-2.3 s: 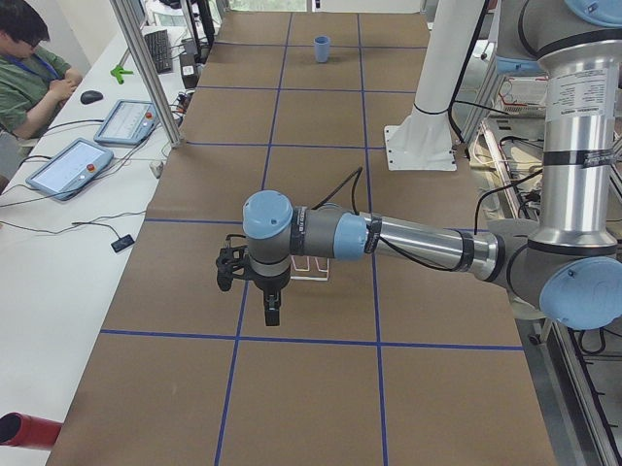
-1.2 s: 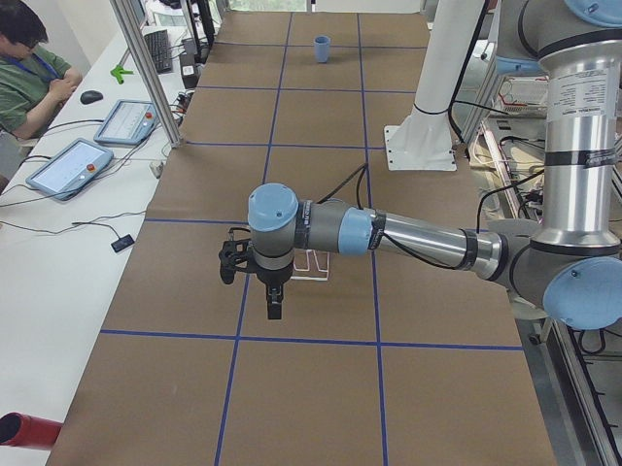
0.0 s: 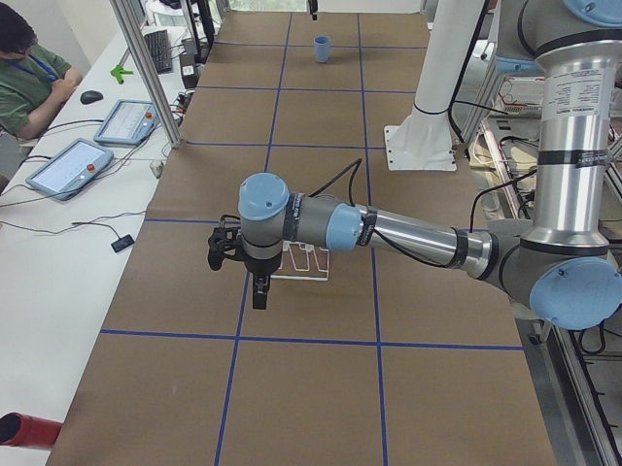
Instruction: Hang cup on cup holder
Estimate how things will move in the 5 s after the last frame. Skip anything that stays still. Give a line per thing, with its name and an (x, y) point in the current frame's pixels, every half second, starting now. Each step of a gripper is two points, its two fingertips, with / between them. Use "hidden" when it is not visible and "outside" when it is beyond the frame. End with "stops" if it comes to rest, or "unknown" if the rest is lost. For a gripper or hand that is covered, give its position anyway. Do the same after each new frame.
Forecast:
light blue cup: (322, 49) (322, 49) (322, 49) (322, 49) (322, 49) (322, 48) (322, 46) (322, 44) (309, 32) (297, 21) (295, 16)
robot's left gripper: (260, 304)/(264, 271) (260, 302)/(264, 269) (260, 302)/(264, 269) (260, 302)/(264, 269) (260, 303)/(264, 269) (260, 303)/(264, 269) (260, 302)/(264, 268) (259, 291)/(263, 258) (235, 243)/(240, 211) (236, 195)/(238, 164) (244, 162)/(244, 132)
robot's right gripper: (315, 18)/(313, 13) (318, 30)/(315, 24) (320, 35)/(317, 30) (322, 40)/(319, 34) (322, 43)/(318, 37) (321, 44)/(318, 39) (321, 44)/(320, 43) (322, 40)/(321, 40) (311, 32)/(311, 32) (296, 20)/(295, 20) (288, 9)/(287, 10)

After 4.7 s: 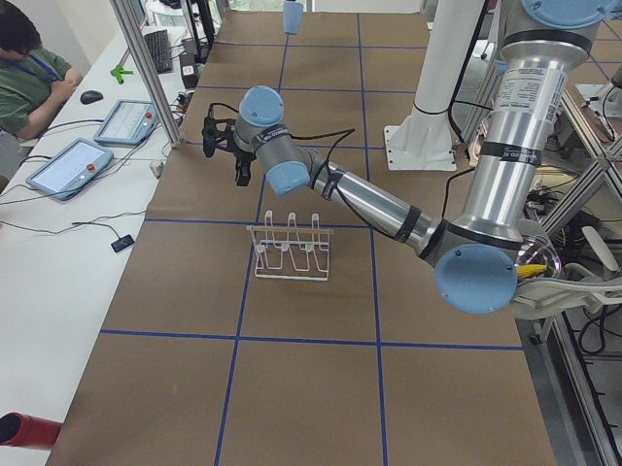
light blue cup: (293, 16) (297, 16) (302, 15) (308, 14) (318, 11) (326, 9) (328, 8) stops
robot's left gripper: (239, 180)/(239, 149) (251, 148)/(249, 119) (276, 112)/(271, 84) (297, 74)/(289, 47) (312, 49)/(300, 24) (317, 39)/(304, 16) (320, 40)/(307, 18) (324, 37)/(311, 16) (326, 33)/(312, 11) stops
robot's right gripper: (292, 15)/(292, 15) (288, 9)/(288, 9) (296, 13)/(296, 13) (307, 17)/(307, 18) (319, 19)/(319, 20) (326, 19)/(326, 20) stops

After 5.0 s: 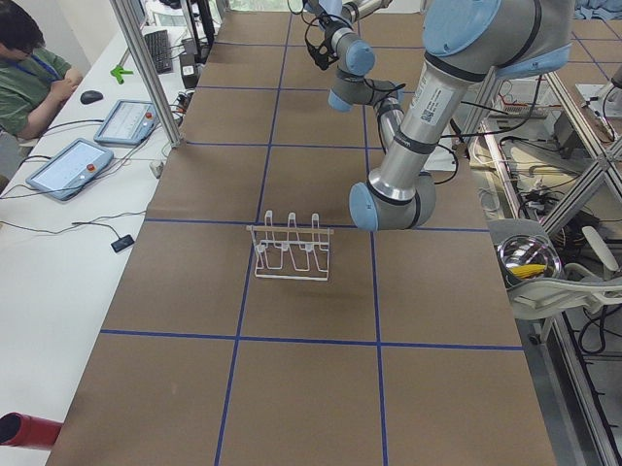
light blue cup: (331, 7) (331, 7) (332, 6) (332, 6) (311, 23) (292, 47) (274, 75) (265, 107) (262, 141) (261, 163) (259, 181)
robot's left gripper: (330, 31)/(316, 10) (330, 29)/(318, 10) (333, 24)/(323, 9) (334, 24)/(323, 9) (320, 29)/(312, 11) (299, 50)/(295, 29) (276, 75)/(275, 55) (256, 103)/(258, 86) (252, 135)/(258, 122) (257, 165)/(265, 152) (253, 182)/(261, 168)
robot's right gripper: (329, 21)/(328, 22) (329, 20)/(329, 21) (329, 15)/(327, 24) (332, 7)/(328, 30) (317, 4)/(314, 24) (285, 2)/(280, 12) outside outside (272, 4)/outside (281, 9)/outside (284, 9)/(282, 1)

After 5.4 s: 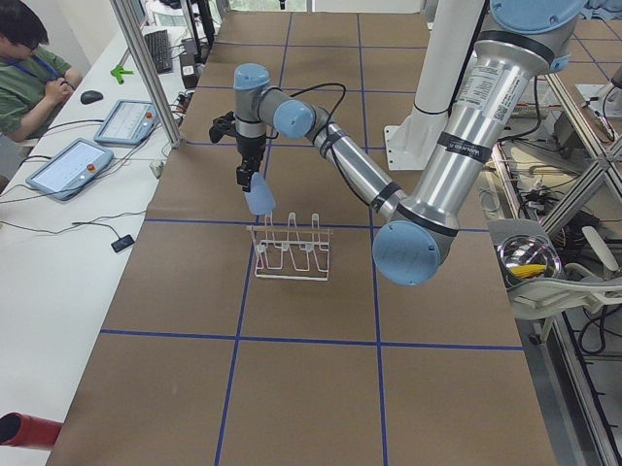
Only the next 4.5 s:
light blue cup: (259, 194) (259, 200) (260, 206) (261, 213) (265, 222) stops
robot's left gripper: (247, 191)/(255, 178) (244, 198)/(252, 184) (241, 209)/(249, 196) (247, 209)/(255, 195) (246, 208)/(257, 187) (236, 199)/(248, 178) (221, 237)/(237, 213) (234, 301)/(248, 271) (241, 345)/(253, 312) (239, 336)/(249, 303)
robot's right gripper: (284, 10)/(282, 1) (285, 10)/(282, 2) (285, 10)/(283, 2) (285, 10)/(283, 2) (285, 10)/(283, 2) (285, 10)/(283, 1) (291, 11)/(288, 2) (298, 5)/outside (302, 2)/outside (305, 2)/outside

